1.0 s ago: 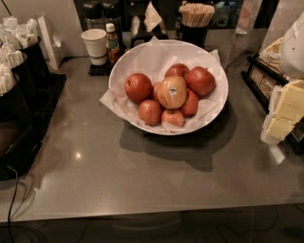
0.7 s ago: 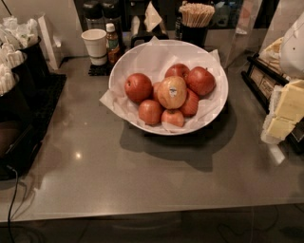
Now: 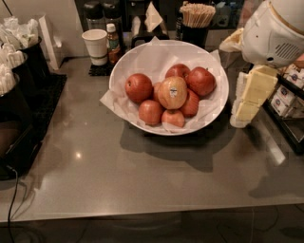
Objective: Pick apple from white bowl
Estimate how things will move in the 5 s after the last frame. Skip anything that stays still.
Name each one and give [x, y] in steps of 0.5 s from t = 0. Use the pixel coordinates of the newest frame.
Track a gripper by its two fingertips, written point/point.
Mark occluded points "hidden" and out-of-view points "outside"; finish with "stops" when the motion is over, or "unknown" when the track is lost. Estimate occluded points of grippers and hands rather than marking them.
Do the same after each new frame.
robot gripper: [237, 125]/[220, 48] [217, 115]/[194, 43] [214, 114]/[191, 43] [207, 113]/[186, 44] [202, 114]/[181, 48] [197, 115]/[176, 52] [196, 111]/[173, 49] [197, 105]/[173, 44] [200, 101]/[173, 40] [190, 103]/[167, 42] [184, 107]/[162, 46]

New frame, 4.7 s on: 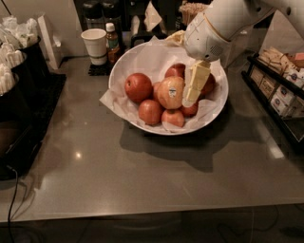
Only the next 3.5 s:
yellow-red apple with sticker: [172, 93] [172, 93] [172, 93] [172, 93] [172, 92] [172, 91] [174, 88] [177, 85]
robot gripper: [187, 104]/[165, 43] [182, 109]/[161, 47] [180, 114]/[160, 53] [176, 116]/[160, 62] [171, 112]/[159, 71] [170, 109]/[159, 77] [172, 107]/[160, 75] [174, 104]/[161, 72]

